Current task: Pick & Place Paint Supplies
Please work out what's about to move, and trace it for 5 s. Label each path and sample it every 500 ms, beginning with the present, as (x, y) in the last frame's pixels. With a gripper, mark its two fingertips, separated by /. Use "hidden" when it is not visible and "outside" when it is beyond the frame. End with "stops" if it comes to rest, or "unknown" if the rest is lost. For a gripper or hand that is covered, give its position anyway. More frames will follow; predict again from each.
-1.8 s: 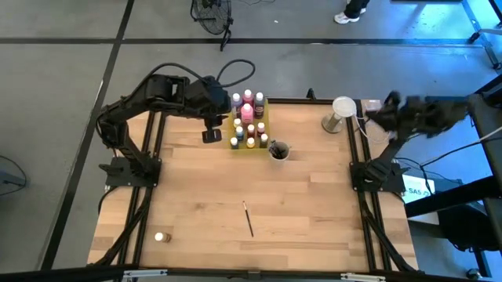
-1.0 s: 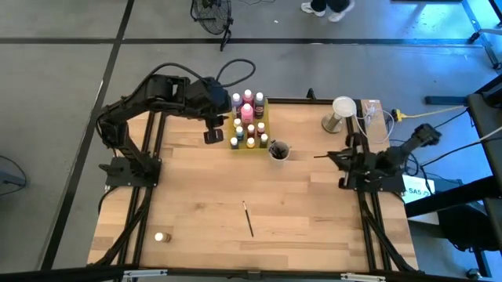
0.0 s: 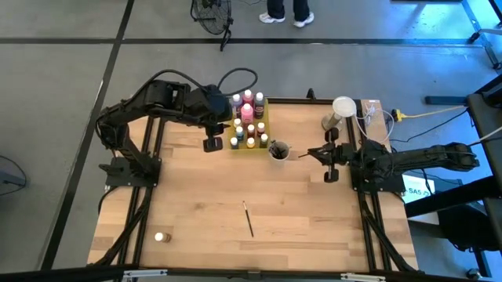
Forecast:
thin dark paintbrush: (307, 154) (297, 152) (288, 150) (282, 149) stops
robot's left gripper: (229, 119)/(229, 125) (230, 124)/(231, 130) (226, 129)/(226, 135) (226, 136)/(226, 142) (226, 136)/(226, 143) (223, 171)/(221, 177) (205, 194)/(204, 200) (200, 215)/(200, 225) (176, 239)/(183, 251) (153, 234)/(162, 243) (151, 230)/(160, 238)
robot's right gripper: (308, 152)/(308, 151) (300, 147)/(300, 146) (284, 143)/(284, 142) (283, 144)/(284, 140) (284, 152)/(284, 148) (283, 178)/(281, 174) (284, 181)/(282, 177) (285, 189)/(282, 185) (291, 208)/(289, 204) (290, 207)/(288, 202) (287, 200)/(285, 195)

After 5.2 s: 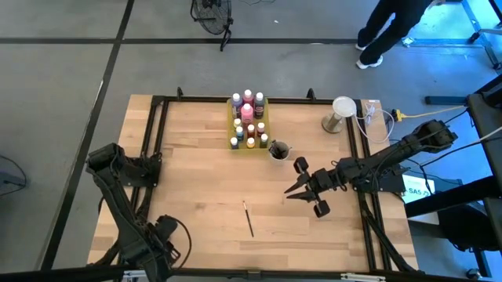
robot's left gripper: (154, 236)/(163, 244) (153, 232)/(162, 241) (153, 227)/(161, 236) (152, 212)/(159, 222) (152, 207)/(159, 215) (153, 233)/(160, 242) (156, 234)/(163, 243) (156, 230)/(164, 238) stops

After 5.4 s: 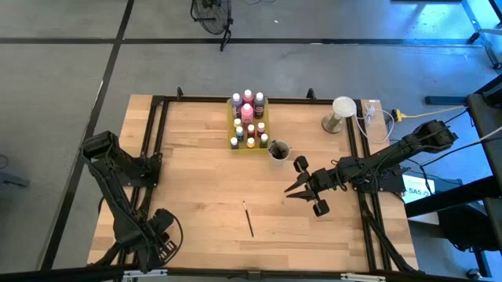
robot's left gripper: (160, 232)/(164, 237) (169, 220)/(173, 225) (207, 176)/(210, 182) (236, 147)/(238, 152) (240, 131)/(242, 136) (242, 127)/(244, 132) (243, 128)/(245, 133) (243, 133)/(245, 138) (246, 136)/(248, 141) (247, 134)/(249, 141) (246, 130)/(248, 137)
robot's right gripper: (286, 196)/(284, 191) (285, 196)/(283, 192) (291, 210)/(289, 206) (298, 222)/(295, 218) stops

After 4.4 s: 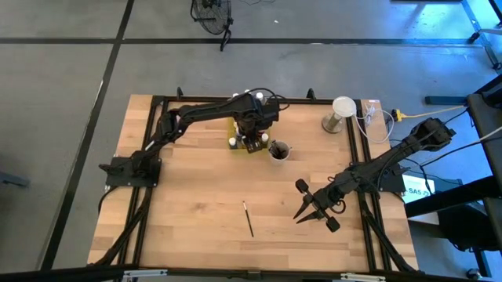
robot's left gripper: (247, 135)/(249, 141) (247, 130)/(250, 137) (238, 137)/(239, 147) (195, 136)/(197, 146) (196, 160)/(196, 169) (194, 172)/(193, 181) (190, 198)/(186, 204) (185, 209)/(181, 212) stops
robot's right gripper: (296, 223)/(293, 219) (296, 223)/(293, 219) (292, 226)/(288, 222) (278, 203)/(276, 198) (250, 189)/(250, 185) (243, 190)/(243, 186) (238, 190)/(239, 187) (234, 195)/(236, 192) (236, 205)/(238, 202) (236, 205)/(241, 200) (239, 206)/(245, 201)

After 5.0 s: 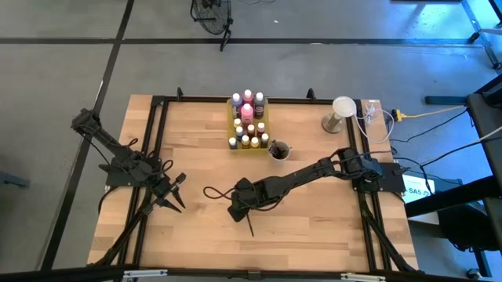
robot's right gripper: (239, 206)/(245, 201) (242, 206)/(248, 202) (240, 209)/(245, 206) (235, 211)/(240, 208) (228, 208)/(233, 203) (207, 219)/(207, 211) (204, 209)/(205, 203) (217, 218)/(217, 212) (228, 213)/(230, 207) (231, 210)/(233, 205) (233, 210)/(235, 205)

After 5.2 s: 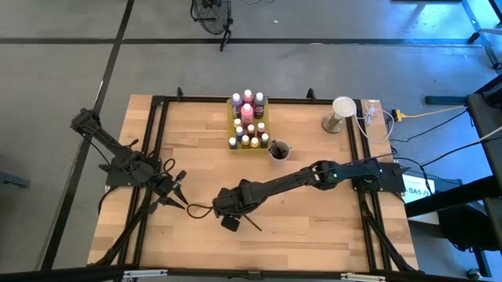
black paintbrush with silver ferrule: (248, 219) (248, 219) (249, 217) (250, 215) (252, 212) (256, 206) hidden hidden hidden hidden (338, 128)
robot's left gripper: (188, 206)/(185, 209) (188, 205)/(185, 209) (188, 206)/(185, 209) (187, 206)/(185, 210) (187, 206)/(185, 210) (188, 206)/(185, 210) (188, 205)/(185, 209) (196, 195)/(193, 199) (204, 172)/(203, 176) (201, 168)/(200, 172) (199, 168)/(198, 172)
robot's right gripper: (233, 209)/(235, 204) (235, 210)/(237, 206) (236, 208)/(238, 205) (238, 206)/(238, 206) (238, 205)/(238, 205) (241, 194)/(241, 194) (268, 169)/(268, 169) (303, 155)/(303, 155) (333, 133)/(333, 133) (342, 127)/(342, 127) (338, 117)/(338, 117)

